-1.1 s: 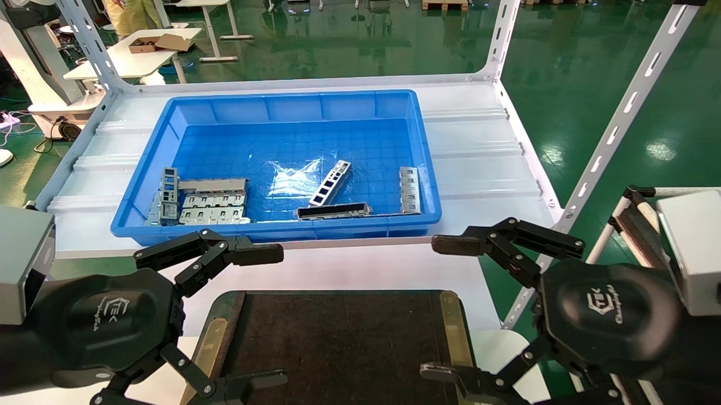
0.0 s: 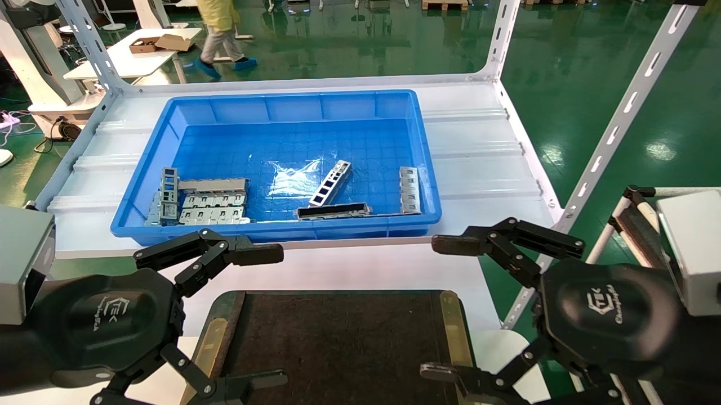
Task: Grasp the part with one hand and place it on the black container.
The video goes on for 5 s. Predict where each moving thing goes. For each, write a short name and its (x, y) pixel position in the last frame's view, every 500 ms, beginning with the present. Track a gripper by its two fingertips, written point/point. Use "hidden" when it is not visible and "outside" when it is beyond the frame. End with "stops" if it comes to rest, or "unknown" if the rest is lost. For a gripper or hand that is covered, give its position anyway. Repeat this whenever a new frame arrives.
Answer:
perforated silver metal bracket: (330, 183) (330, 183) (330, 183) (330, 183) (330, 183) (330, 183) (330, 183) (329, 183) (329, 182) (338, 116) (331, 154)
robot's left gripper: (268, 368)/(268, 266) (292, 303)/(281, 222) (325, 203)/(299, 160) (333, 179)/(304, 150) (339, 180)/(310, 155) (343, 189)/(314, 166) (339, 189)/(317, 172) (332, 182)/(322, 174) (331, 169)/(324, 164) (340, 116)/(333, 113) (338, 149)/(334, 144)
robot's right gripper: (433, 372)/(432, 243) (433, 372)/(433, 243) (433, 372)/(433, 243) (433, 372)/(433, 243) (433, 372)/(432, 243) (431, 369)/(431, 245) (419, 349)/(421, 256) (409, 320)/(411, 279) (408, 303)/(408, 294) stops

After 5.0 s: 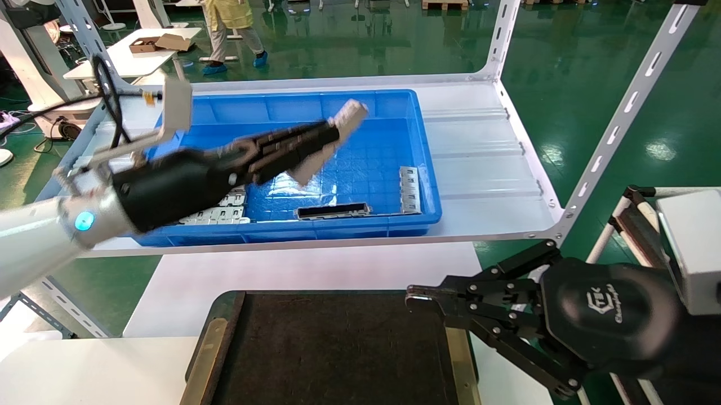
perforated silver metal bracket: (329, 143) (361, 310) (357, 328) (350, 336) (342, 336) stops
robot's left gripper: (338, 142)/(333, 138) (354, 284)/(350, 276) (350, 345)/(344, 341) (347, 332)/(340, 331) (339, 323)/(333, 325) (336, 327)/(329, 328) (337, 326)/(330, 328) (345, 317)/(332, 320) (378, 323)/(352, 319) (389, 356)/(358, 327) (362, 374)/(338, 321)
robot's right gripper: (408, 301)/(408, 295) (408, 301)/(408, 295) (407, 301)/(408, 295) (407, 301)/(408, 295) (407, 301)/(408, 295) (407, 301)/(408, 295) (407, 302)/(408, 295) (408, 315)/(410, 282) (417, 344)/(419, 260) (429, 367)/(429, 246) (432, 372)/(432, 243)

